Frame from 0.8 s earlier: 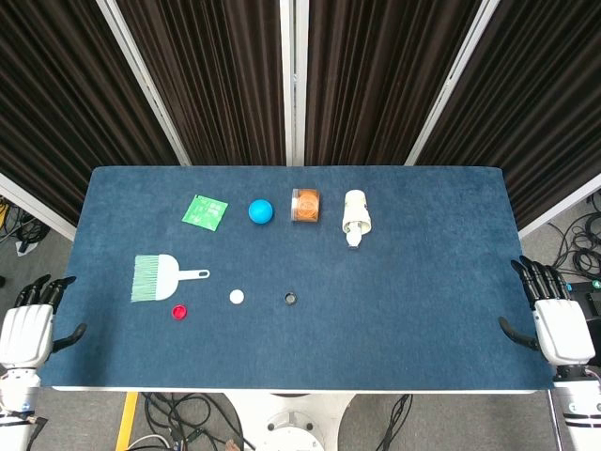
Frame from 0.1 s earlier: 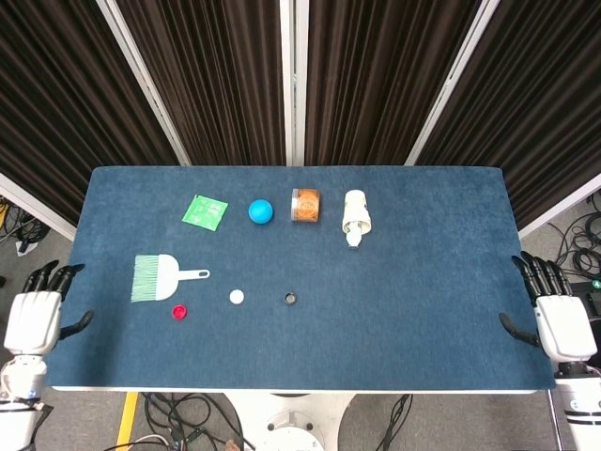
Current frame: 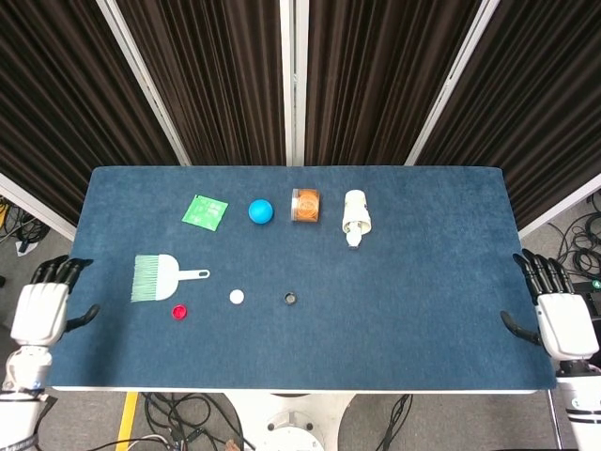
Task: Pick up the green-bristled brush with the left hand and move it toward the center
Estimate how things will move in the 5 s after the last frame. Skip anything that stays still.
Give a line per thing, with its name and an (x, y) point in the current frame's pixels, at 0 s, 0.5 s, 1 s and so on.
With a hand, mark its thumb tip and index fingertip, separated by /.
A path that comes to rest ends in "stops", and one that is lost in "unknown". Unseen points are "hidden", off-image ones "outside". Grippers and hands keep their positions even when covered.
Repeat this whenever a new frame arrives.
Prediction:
green-bristled brush: (162, 277) (162, 277) (162, 277) (162, 277) (163, 278) (165, 280) (160, 279) (155, 303) (186, 307) (230, 299) (250, 292)
left robot hand: (98, 306)/(92, 261) (152, 284)/(152, 254) (182, 275)/(192, 256) (192, 277)/(199, 260) (191, 278)/(199, 262) (190, 280)/(199, 265) (177, 275)/(179, 257) (166, 300)/(167, 277) (198, 302)/(197, 282) (242, 294)/(243, 274) (264, 288)/(265, 268)
right robot hand: (502, 312)/(514, 255) (509, 306)/(520, 247) (511, 306)/(522, 247) (514, 308)/(525, 249) (514, 309)/(526, 250) (516, 309)/(528, 250) (516, 307)/(530, 248) (512, 305)/(524, 246) (514, 307)/(526, 248) (517, 310)/(531, 250) (520, 310)/(534, 250)

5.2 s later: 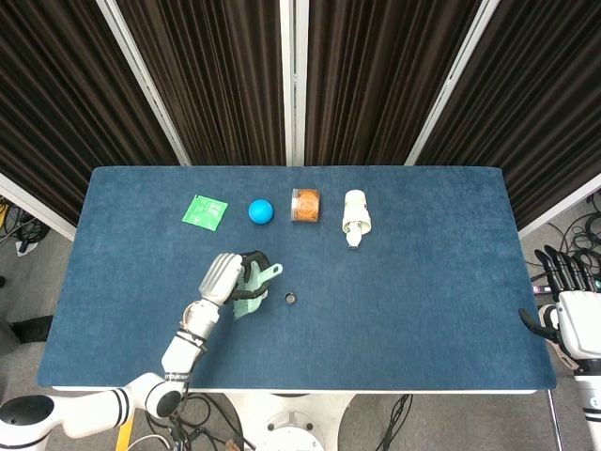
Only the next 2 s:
green-bristled brush: (253, 289) (261, 294) (292, 296) (242, 277) (211, 279)
left robot hand: (266, 287)/(268, 266) (275, 294)/(279, 273) (307, 299)/(313, 278) (260, 282)/(266, 261) (223, 277)/(231, 243)

